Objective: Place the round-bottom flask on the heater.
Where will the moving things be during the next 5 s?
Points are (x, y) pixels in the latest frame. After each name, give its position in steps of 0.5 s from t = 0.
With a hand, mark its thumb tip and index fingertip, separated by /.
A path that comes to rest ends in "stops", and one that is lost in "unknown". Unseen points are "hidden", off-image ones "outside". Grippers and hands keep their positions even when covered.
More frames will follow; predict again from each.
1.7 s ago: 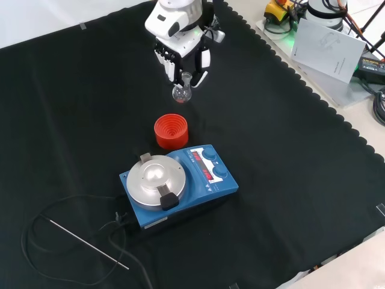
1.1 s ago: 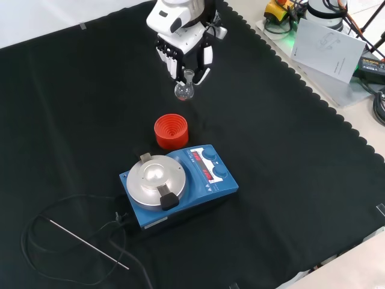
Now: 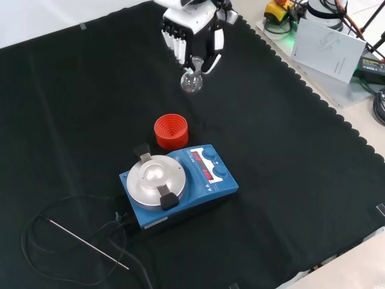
clear round-bottom flask: (192, 77) (184, 78) (176, 79) (168, 79) (167, 80) (167, 85) (166, 92) (161, 95) (155, 99) (154, 103) (156, 108)
robot hand: (204, 71)/(191, 71) (196, 72)/(182, 72) (187, 73)/(173, 73) (179, 74)/(164, 74) (178, 74)/(164, 75) (177, 79)/(163, 80) (177, 85)/(163, 86) (172, 88)/(158, 90) (166, 93)/(152, 94) (165, 97)/(150, 99) (167, 101)/(152, 103)

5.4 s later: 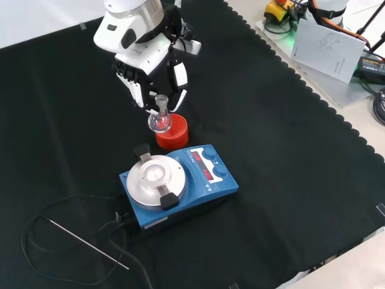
clear round-bottom flask: (160, 116) (166, 124) (168, 131) (167, 136) (165, 140) (162, 144) (160, 147) (157, 150) (155, 154) (153, 159) (152, 162)
robot hand: (171, 110)/(156, 111) (176, 117)/(162, 120) (179, 124)/(165, 127) (177, 129)/(163, 132) (176, 134)/(162, 137) (173, 138)/(159, 141) (170, 141)/(156, 145) (167, 145)/(154, 148) (165, 149)/(151, 152) (162, 153)/(148, 157) (162, 156)/(148, 160)

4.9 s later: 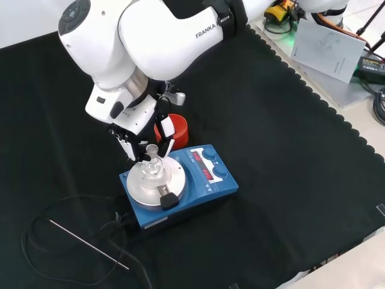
clear round-bottom flask: (152, 161) (152, 162) (152, 163) (153, 165) (155, 168) stops
robot hand: (162, 155)/(148, 160) (162, 156)/(149, 161) (163, 157)/(150, 161) (165, 160)/(151, 163) (167, 163)/(154, 167) (168, 163)/(155, 166) (168, 163)/(155, 167) (171, 164)/(157, 167) (168, 161)/(153, 167) (169, 163)/(144, 175) (174, 161)/(121, 182)

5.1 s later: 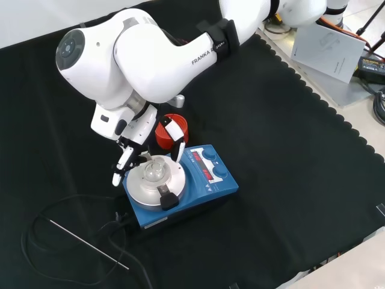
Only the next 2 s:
robot hand: (174, 160)/(116, 184) (171, 150)/(110, 170) (168, 140)/(106, 157) (166, 130)/(103, 145) (164, 122)/(100, 135)

